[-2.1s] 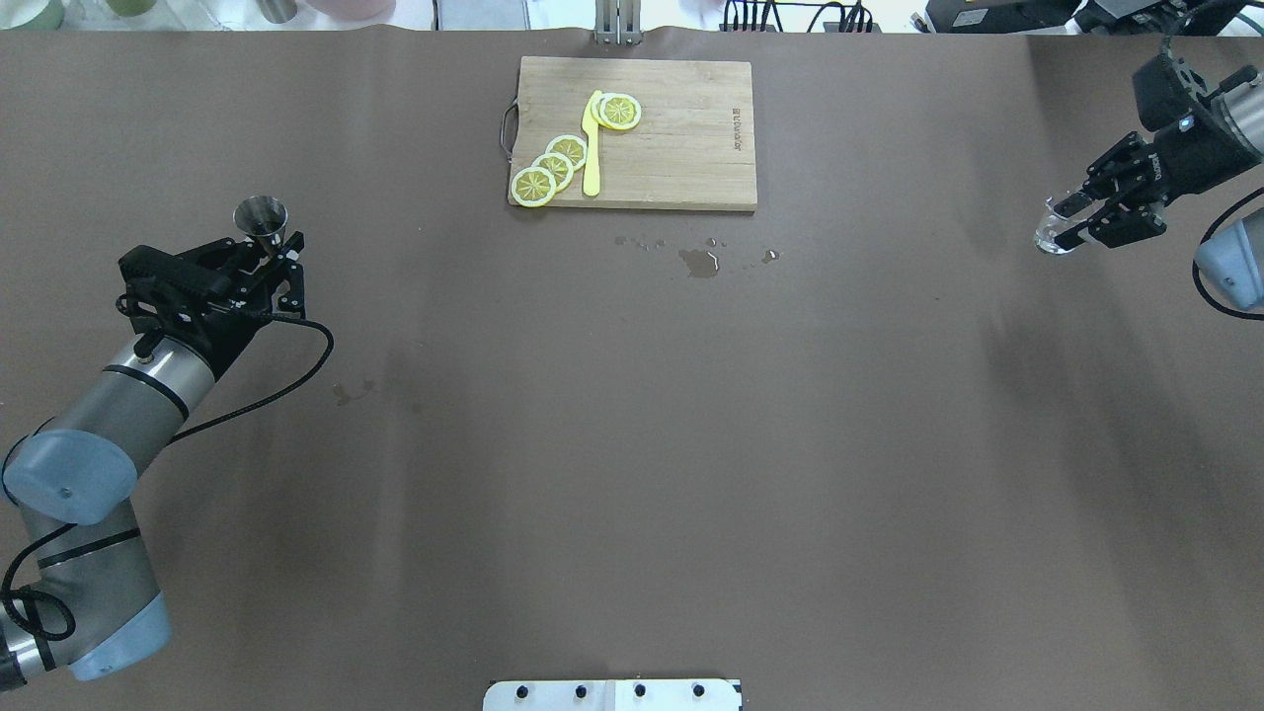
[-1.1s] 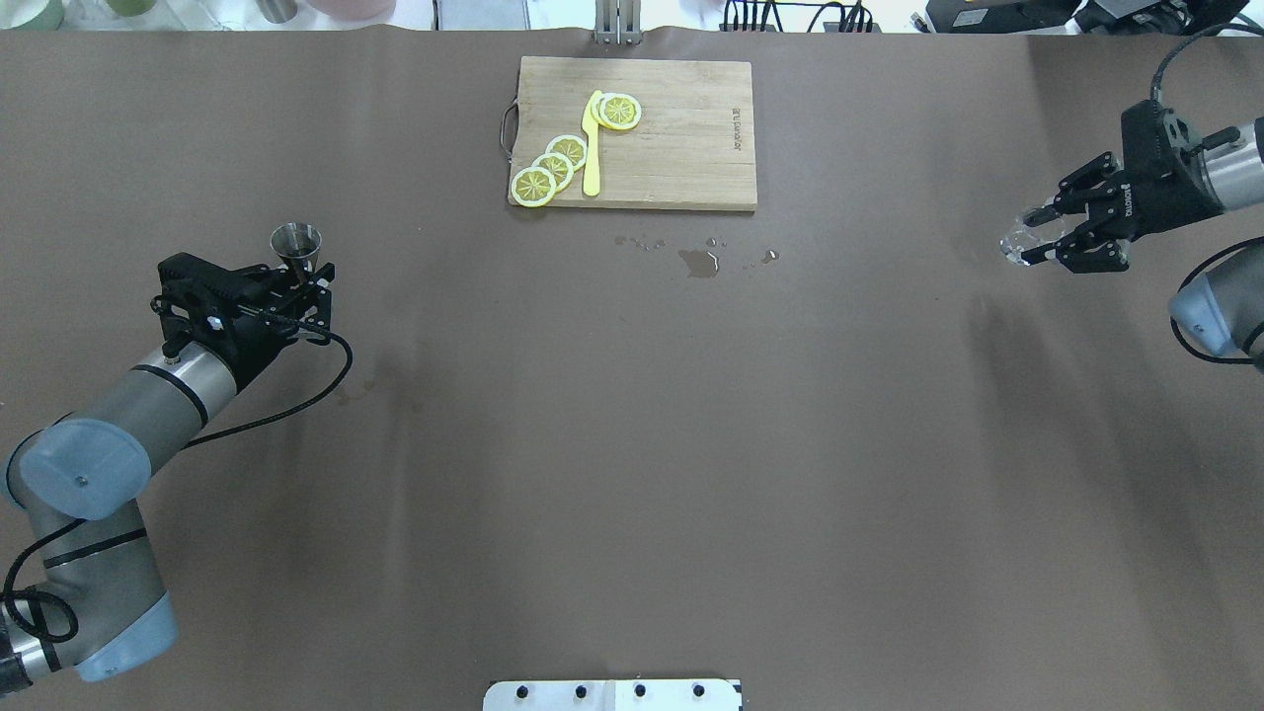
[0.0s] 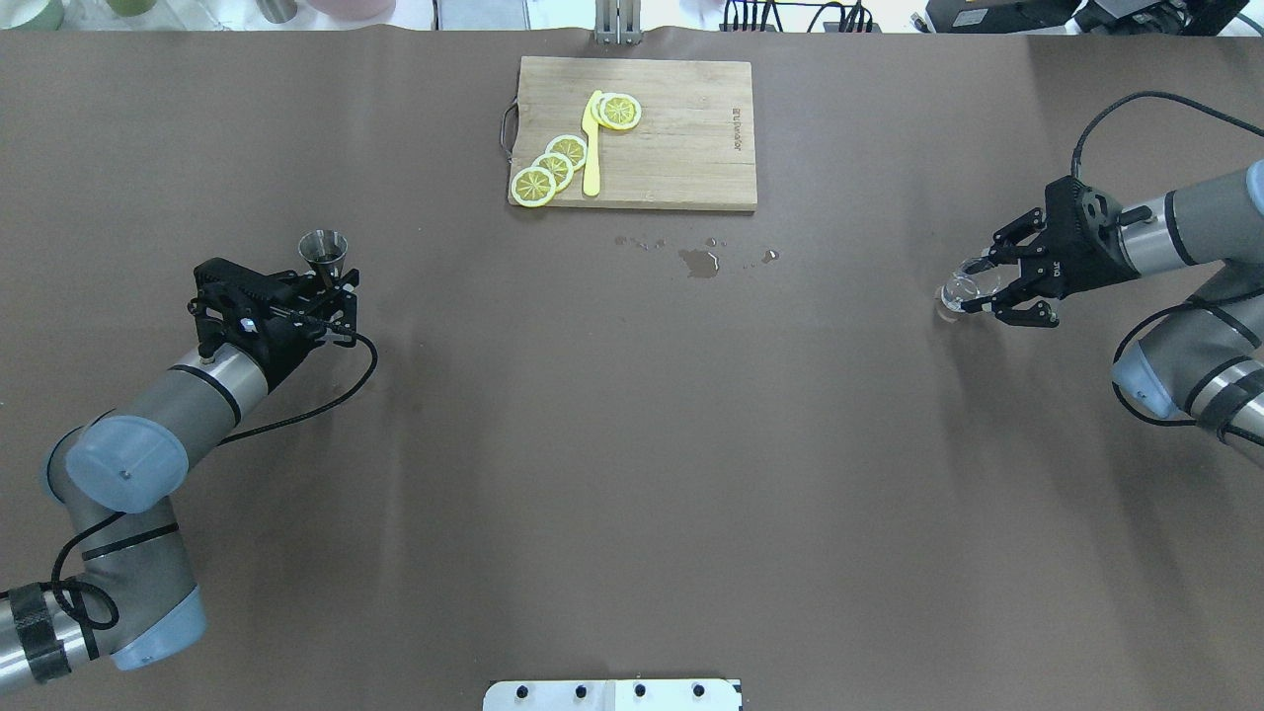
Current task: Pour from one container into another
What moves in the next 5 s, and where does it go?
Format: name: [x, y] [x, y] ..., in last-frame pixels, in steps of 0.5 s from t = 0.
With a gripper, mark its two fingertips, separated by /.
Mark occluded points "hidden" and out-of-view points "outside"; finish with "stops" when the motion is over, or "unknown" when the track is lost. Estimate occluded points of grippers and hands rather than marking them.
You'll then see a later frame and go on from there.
steel jigger: [336, 269] [334, 270] [329, 272] [326, 274] [321, 276] [312, 280] [304, 286] stops
robot's left gripper: [341, 267]/[357, 273] [339, 270]/[355, 276] [337, 271]/[353, 276] [333, 273]/[348, 278] [329, 274]/[344, 280] [320, 278]/[335, 284] [305, 282]/[324, 289] [298, 282]/[325, 291] [293, 279]/[329, 292] [269, 280]/[332, 303] [217, 299]/[282, 324]
robot's right gripper: [962, 305]/[962, 271] [964, 311]/[964, 278] [972, 320]/[971, 273] [1024, 337]/[1027, 272] [1163, 344]/[1176, 281] outside outside outside outside outside outside

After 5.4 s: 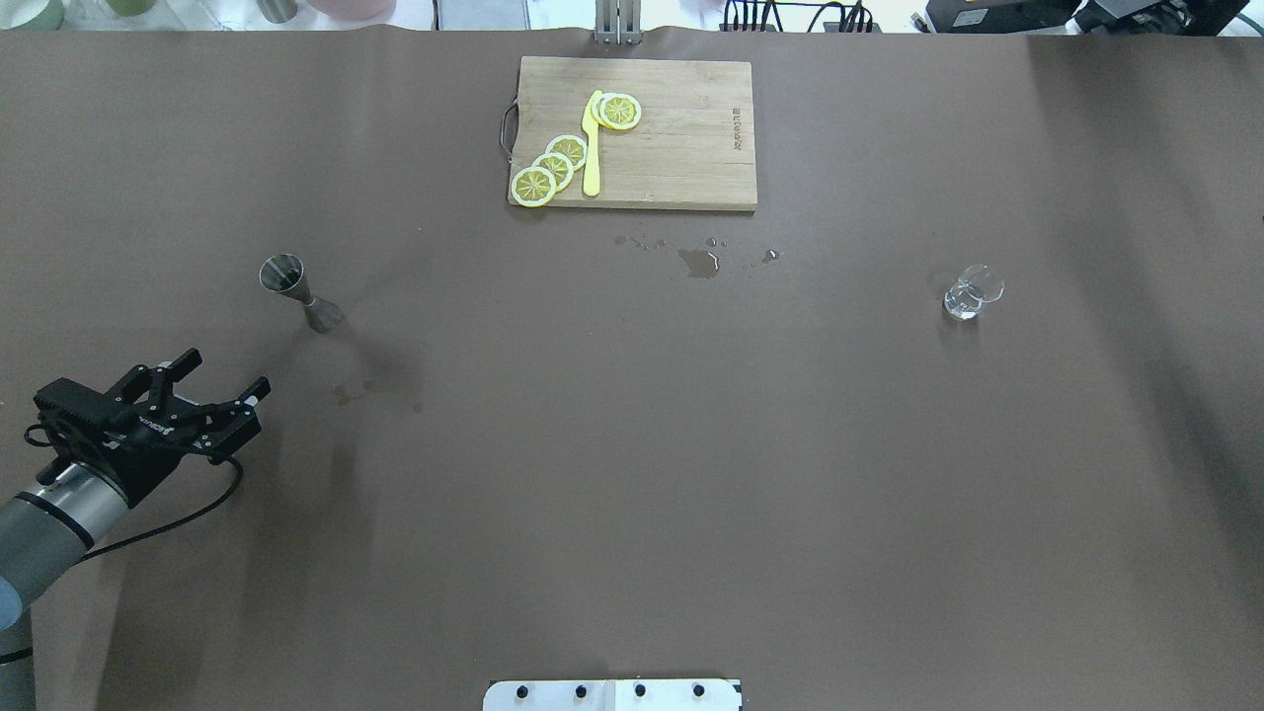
robot's left gripper: [203, 352]/[267, 379] [188, 355]/[255, 393] [197, 276]/[275, 318] [252, 157]/[336, 196] [199, 85]/[289, 121] [28, 94]/[114, 120] outside outside outside outside outside
robot's right gripper: outside [1249, 244]/outside [1219, 254]/outside [1215, 258]/outside [1200, 259]/outside [1201, 262]/outside [1224, 253]/outside outside outside stops

